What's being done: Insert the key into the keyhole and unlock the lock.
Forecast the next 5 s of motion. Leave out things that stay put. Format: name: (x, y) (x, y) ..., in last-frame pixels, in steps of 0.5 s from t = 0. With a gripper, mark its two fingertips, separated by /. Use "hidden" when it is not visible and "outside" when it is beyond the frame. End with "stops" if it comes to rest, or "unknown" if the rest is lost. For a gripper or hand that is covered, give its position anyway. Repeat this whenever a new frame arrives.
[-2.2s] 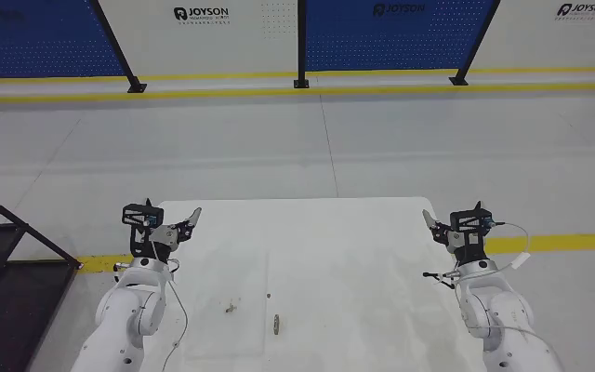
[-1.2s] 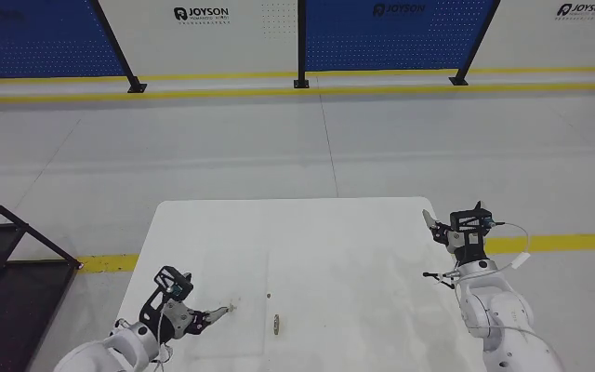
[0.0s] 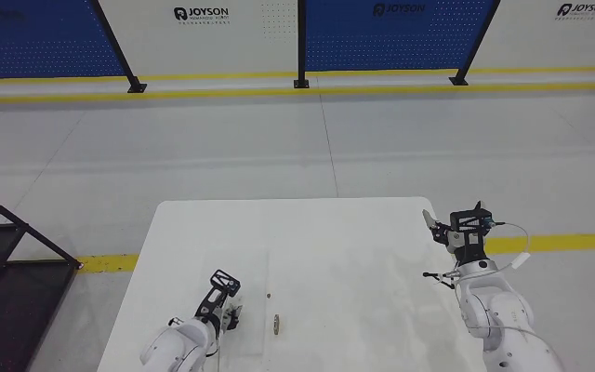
small metal key: (230, 308) (230, 308) hidden hidden hidden (218, 275) (214, 290) (211, 295) (210, 295) (210, 295) (214, 291)
brass padlock: (276, 325) (276, 325) (276, 325) (276, 325) (276, 325) (276, 325) (276, 325) (276, 325) (276, 325) (276, 325) (278, 307)
robot's left gripper: (222, 297)/(244, 311) (225, 298)/(241, 309) (226, 301)/(239, 309) (232, 304)/(232, 304) (229, 299)/(229, 300) (223, 273)/(223, 273) (212, 290)/(212, 290) (205, 291)/(205, 292) stops
robot's right gripper: (420, 213)/(480, 206) (420, 213)/(480, 206) (420, 213)/(480, 206) (420, 213)/(480, 206) (420, 213)/(480, 206) (420, 213)/(480, 206) (364, 256)/(416, 230) outside/(314, 314) (258, 355)/(293, 309) (262, 338)/(284, 312) (270, 310)/(271, 309)

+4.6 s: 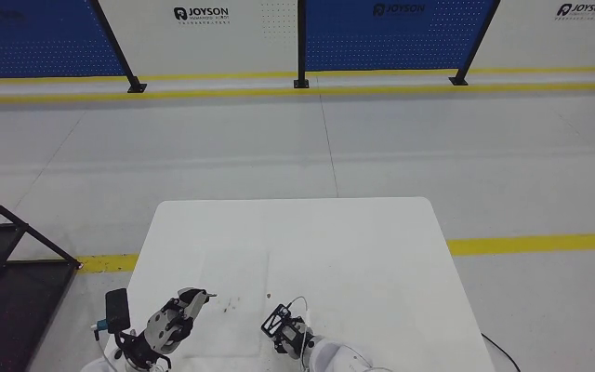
small metal key: (210, 295) (214, 291) (228, 291) (236, 293) (240, 295) (246, 298) (253, 297) (257, 296) stops
brass padlock: (276, 325) (279, 305) (285, 293) (288, 291) (289, 290) (291, 289) (286, 291) (282, 292) stops
robot's left gripper: (205, 291)/(205, 292) (208, 288)/(208, 288) (221, 287)/(221, 288) (229, 288)/(229, 288) (227, 284)/(227, 284) (233, 289)/(232, 290) (244, 293)/(244, 293) (247, 290)/(247, 291) (249, 290)/(249, 291) stops
robot's right gripper: (265, 333)/(281, 314) (271, 304)/(272, 303) (278, 290)/(278, 289) (281, 287)/(282, 286) (279, 285)/(279, 285) (286, 281)/(286, 280) (280, 284)/(280, 283) (276, 285)/(276, 284) stops

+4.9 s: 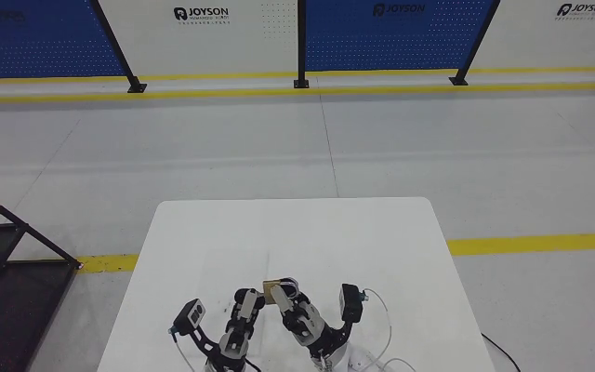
small metal key: (260, 295) (260, 294) (261, 294) (262, 294) (264, 294) (268, 296) (273, 299) (273, 302) stops
brass padlock: (278, 291) (279, 291) (280, 292) (281, 293) (281, 294) (282, 295) (286, 294) (286, 297) (290, 296) (288, 297) (284, 298)
robot's left gripper: (253, 289)/(253, 290) (255, 282)/(251, 298) (254, 285)/(251, 294) (252, 288)/(252, 289) (256, 290)/(256, 290) (260, 292)/(260, 293) (268, 296)/(268, 296) (263, 289)/(273, 314) (246, 279)/(242, 323) (259, 298)/(256, 313) (263, 300)/(261, 309)

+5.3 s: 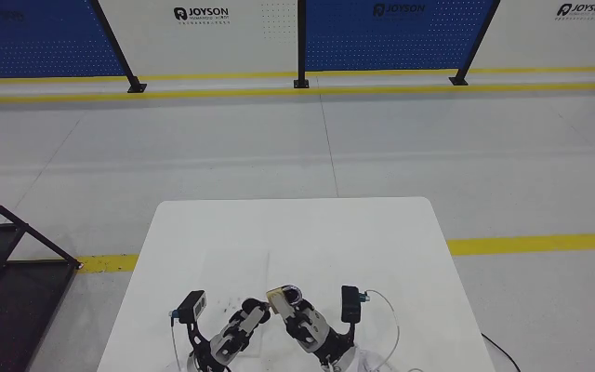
robot's left gripper: (264, 302)/(261, 311) (262, 306)/(262, 307) (258, 303)/(258, 303) (255, 300)/(255, 300) (254, 300)/(254, 301) (255, 300)/(255, 301) (259, 304)/(259, 304) (262, 311)/(262, 312) stops
robot's right gripper: (273, 293)/(273, 292) (268, 296)/(268, 295) (263, 305)/(268, 294) (267, 303)/(271, 293) (271, 300)/(271, 299) (272, 301)/(272, 300) (272, 302)/(273, 301) (272, 303)/(273, 302) (274, 303)/(274, 302) (278, 300)/(279, 299) (279, 300)/(279, 299)

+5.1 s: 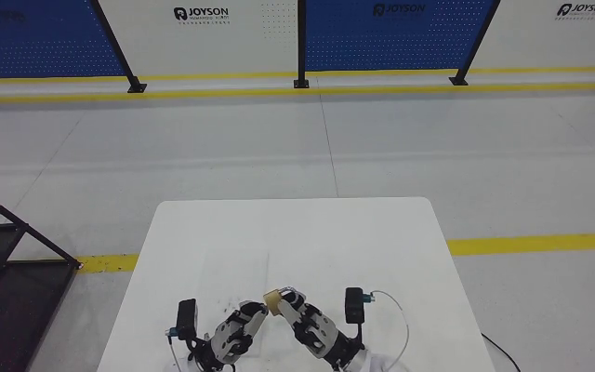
small metal key: (268, 307) (265, 309) (263, 312) (260, 314) (262, 313) (266, 312) (269, 312) (271, 311) (274, 306) (263, 309) (241, 321)
brass padlock: (278, 300) (276, 303) (274, 305) (271, 308) (274, 308) (277, 308) (280, 307) (283, 307) (288, 301) (274, 303) (247, 312)
robot's left gripper: (262, 303)/(265, 315) (265, 309)/(265, 310) (261, 312)/(261, 313) (257, 315)/(257, 316) (262, 313)/(262, 313) (265, 315)/(266, 315) (268, 312)/(268, 312) (270, 312)/(271, 313) (265, 309)/(269, 315) (223, 275)/(240, 338) (193, 265)/(191, 308)
robot's right gripper: (278, 300)/(279, 299) (275, 303)/(276, 302) (274, 305)/(275, 304) (272, 308)/(272, 307) (270, 312)/(270, 311) (274, 310)/(274, 309) (276, 310)/(277, 309) (277, 309)/(278, 308) (280, 306)/(281, 305) (280, 296)/(281, 295) (243, 315)/(244, 314)

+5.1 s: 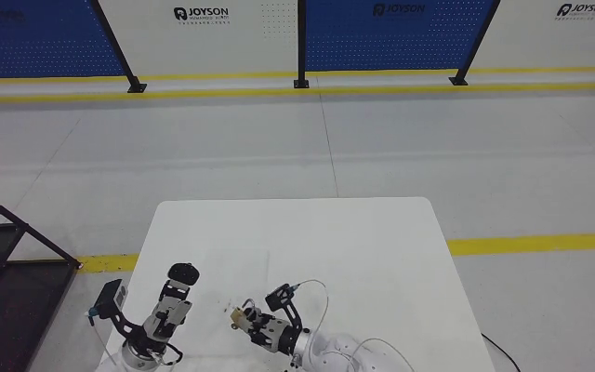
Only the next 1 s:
robot's right gripper: (238, 320)/(239, 319) (228, 322)/(238, 316) (230, 316)/(270, 289)

